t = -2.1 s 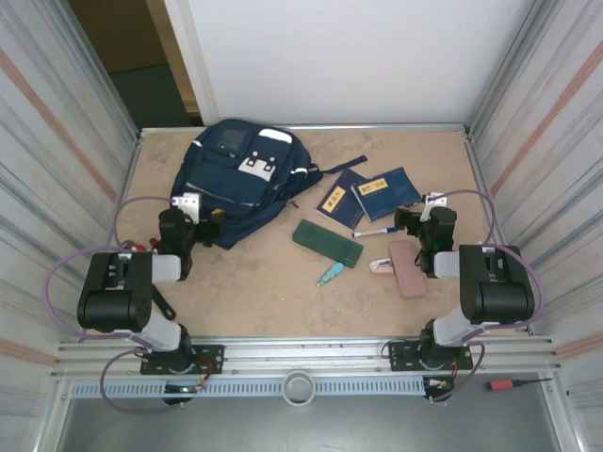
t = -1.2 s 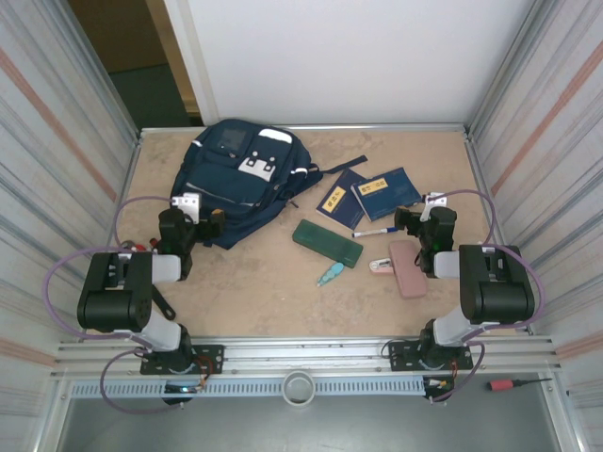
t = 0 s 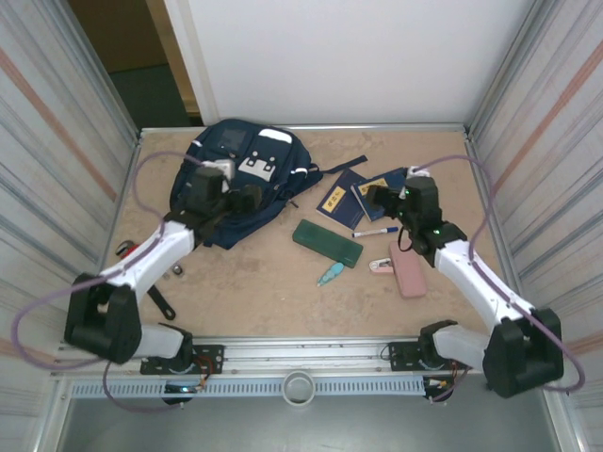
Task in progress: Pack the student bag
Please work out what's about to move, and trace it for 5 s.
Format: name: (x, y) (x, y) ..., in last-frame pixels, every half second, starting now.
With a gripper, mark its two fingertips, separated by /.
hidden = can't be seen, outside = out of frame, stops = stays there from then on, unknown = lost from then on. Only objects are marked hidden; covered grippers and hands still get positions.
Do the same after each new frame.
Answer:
navy blue backpack: (242, 180) (242, 180) (243, 181) (249, 187) (251, 187) (253, 183) (259, 177) (263, 172) stops
left gripper: (259, 189)/(257, 207) (277, 189)/(270, 200) (273, 191)/(266, 200) (269, 193)/(264, 201) (269, 185)/(265, 193) (263, 176)/(261, 186) (258, 182)/(255, 196) (259, 214)/(258, 229) (266, 222)/(265, 237) (275, 223)/(273, 238) (283, 223)/(280, 237)
right gripper: (369, 187)/(367, 202) (356, 198)/(355, 216) (352, 196)/(351, 213) (338, 183)/(337, 199) (312, 177)/(310, 190) (307, 174)/(307, 182) (303, 170)/(306, 179) (306, 173)/(309, 182) stops

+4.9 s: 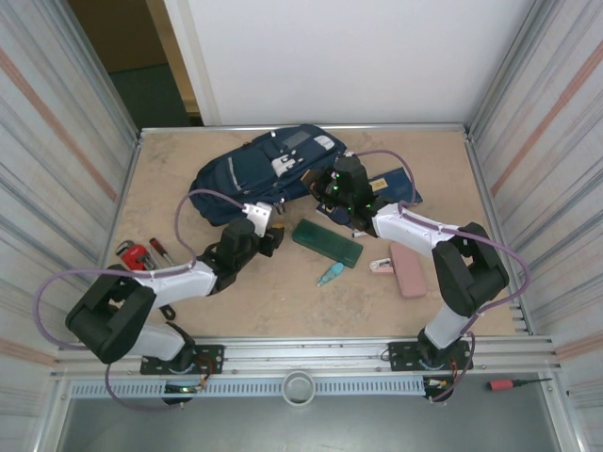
left gripper: (283, 224)/(280, 239) (282, 217)/(280, 230) (281, 209)/(280, 220) (278, 211)/(277, 221) (273, 220)/(272, 228) (268, 229)/(268, 236) (271, 230)/(270, 237) (276, 230)/(275, 236) (255, 229)/(255, 235) (267, 226)/(267, 233) (272, 227)/(272, 234)
right gripper: (302, 175)/(305, 184) (304, 179)/(306, 187) (305, 182)/(308, 190) (307, 182)/(309, 190) (311, 179)/(312, 187) (315, 177)/(314, 185) (309, 185)/(308, 193) (301, 197)/(301, 204) (313, 186)/(312, 194) (320, 173)/(319, 181) (297, 192)/(296, 200)

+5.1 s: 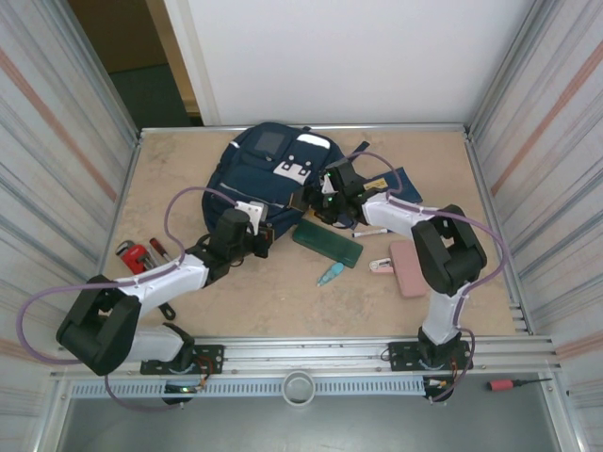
navy blue backpack: (268, 182) (272, 181) (271, 185) (273, 187) (265, 187) (256, 189) stops
green pencil case: (327, 243) (327, 243) (330, 243) (339, 247) stops
left gripper: (273, 227)/(273, 234) (253, 228)/(253, 235) (269, 235)/(269, 242) (279, 236)/(278, 245) (274, 236)/(273, 244) (274, 239)/(273, 248) (278, 239)/(277, 247) (284, 237)/(283, 246) (278, 237)/(277, 247) (272, 237)/(272, 248) (272, 238)/(273, 250)
right gripper: (291, 197)/(290, 205) (310, 189)/(308, 198) (313, 181)/(312, 190) (300, 199)/(299, 207) (306, 197)/(305, 206) (307, 184)/(306, 194) (306, 191)/(305, 200) (305, 202)/(304, 211) (307, 195)/(306, 204) (309, 188)/(308, 198) (310, 186)/(309, 195)

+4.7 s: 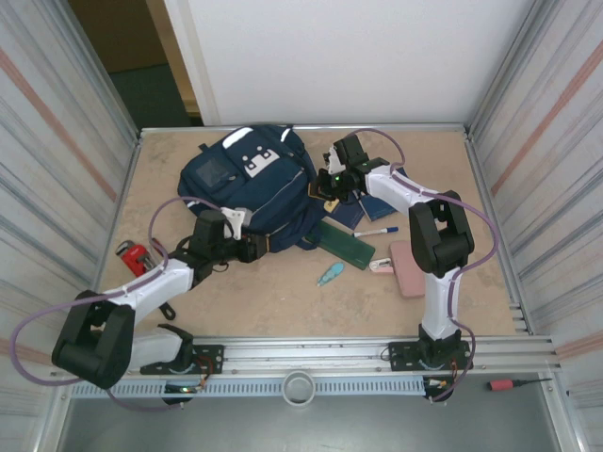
left gripper: (269, 237)/(269, 249) (274, 239)/(275, 251) (274, 238)/(274, 251) (273, 237)/(274, 250) (272, 236)/(273, 250) (273, 238)/(274, 248) (270, 237)/(270, 247) (263, 237)/(263, 245) (264, 238)/(264, 245) (266, 237)/(266, 245) (256, 235)/(256, 242)
right gripper: (310, 186)/(309, 195) (310, 186)/(309, 195) (310, 186)/(309, 195) (310, 186)/(309, 195) (310, 186)/(309, 195) (309, 186)/(308, 195) (309, 186)/(308, 195) (307, 183)/(306, 192) (306, 185)/(305, 194) (307, 196)/(307, 205) (311, 200)/(310, 209)

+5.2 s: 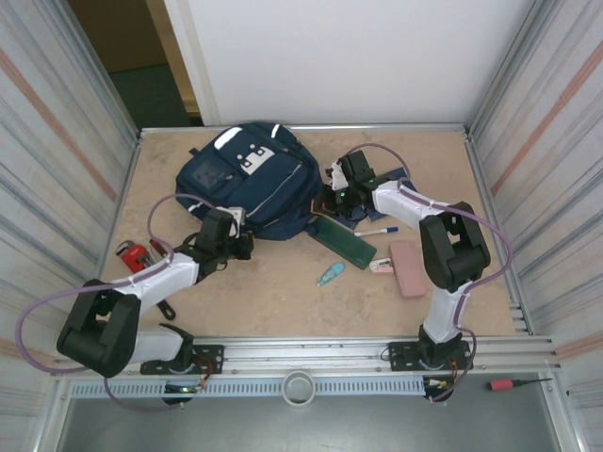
navy blue backpack: (252, 180) (252, 179) (251, 179) (251, 183) (251, 185) (249, 186) (243, 188) (240, 193) (234, 193) stops
blue notebook with yellow label: (386, 194) (386, 194) (386, 194) (386, 194) (386, 194) (386, 194) (386, 194) (386, 194) (386, 194) (367, 193) (366, 193)
left gripper: (253, 234)/(253, 241) (229, 230)/(231, 238) (215, 225)/(220, 236) (258, 210)/(257, 226) (282, 208)/(279, 222) (285, 209)/(281, 217) (253, 188)/(252, 197) (238, 186)/(238, 196) (264, 191)/(264, 203) (270, 197)/(270, 209) (297, 195)/(295, 207)
right gripper: (312, 202)/(312, 211) (315, 197)/(315, 206) (312, 199)/(312, 208) (311, 200)/(311, 210) (311, 205)/(311, 216) (315, 211)/(315, 222) (333, 203)/(334, 220) (361, 192)/(359, 209) (369, 162)/(366, 173) (336, 174)/(335, 187) (349, 178)/(347, 189)

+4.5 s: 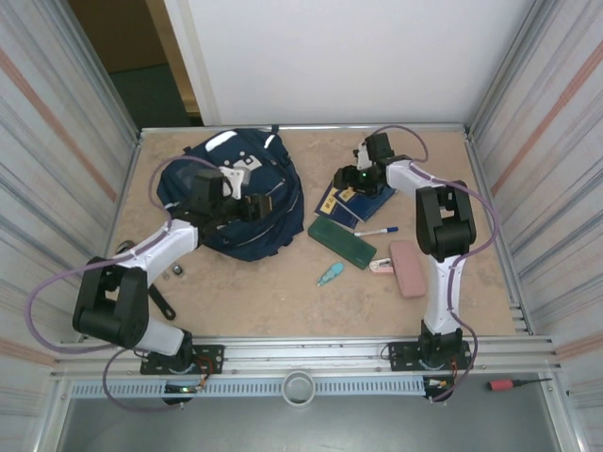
blue notebook with yellow label: (367, 193) (366, 193) (364, 192) (362, 191) (360, 188) (360, 181) (361, 158) (351, 162) (322, 167) (288, 172) (255, 177)
left gripper: (270, 197)/(270, 209) (297, 195)/(295, 207) (324, 193)/(320, 205) (344, 192)/(340, 205) (343, 198)/(340, 209) (335, 198)/(331, 211) (294, 196)/(288, 211) (274, 212)/(269, 221) (261, 202)/(258, 210) (250, 185)/(248, 194) (239, 168)/(238, 177)
right gripper: (336, 174)/(335, 187) (349, 178)/(347, 189) (361, 181)/(359, 191) (371, 183)/(368, 193) (369, 182)/(366, 191) (373, 179)/(370, 186) (375, 157)/(372, 165) (366, 160)/(363, 168) (336, 163)/(333, 171) (300, 166)/(298, 174) (264, 169)/(262, 177)

